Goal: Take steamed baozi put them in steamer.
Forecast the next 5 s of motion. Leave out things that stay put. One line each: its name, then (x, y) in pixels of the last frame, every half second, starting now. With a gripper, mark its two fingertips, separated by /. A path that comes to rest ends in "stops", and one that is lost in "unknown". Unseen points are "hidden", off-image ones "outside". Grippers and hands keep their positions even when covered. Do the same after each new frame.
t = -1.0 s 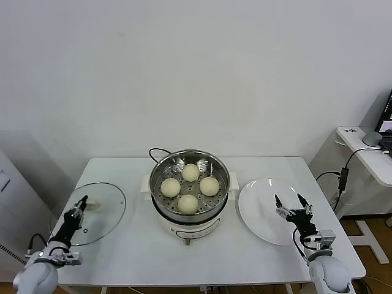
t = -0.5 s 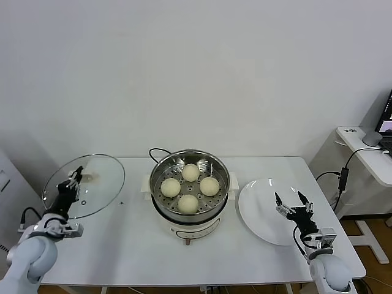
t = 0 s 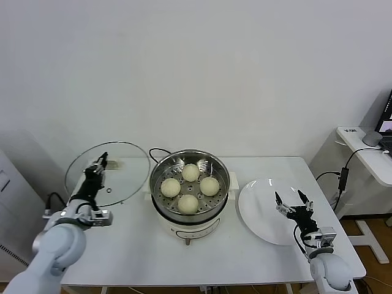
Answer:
glass lid with white handle: (107, 175) (135, 171) (153, 174) (171, 176) (186, 179) (188, 181) stops
robot's left gripper: (103, 154)/(103, 156) (131, 150)/(132, 151) (160, 151)/(160, 152) (177, 156)/(177, 157) (184, 158)/(184, 159) (187, 160)/(187, 162) (187, 162)/(187, 163) (184, 163)/(186, 170) (174, 156)/(192, 176) (113, 160)/(137, 167) (93, 178)/(116, 180)

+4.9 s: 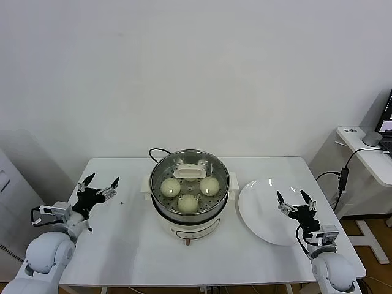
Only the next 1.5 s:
robot's left gripper: (95, 175)/(118, 178) (90, 185)/(112, 186) (95, 189)/(116, 189) (96, 190)/(118, 190)

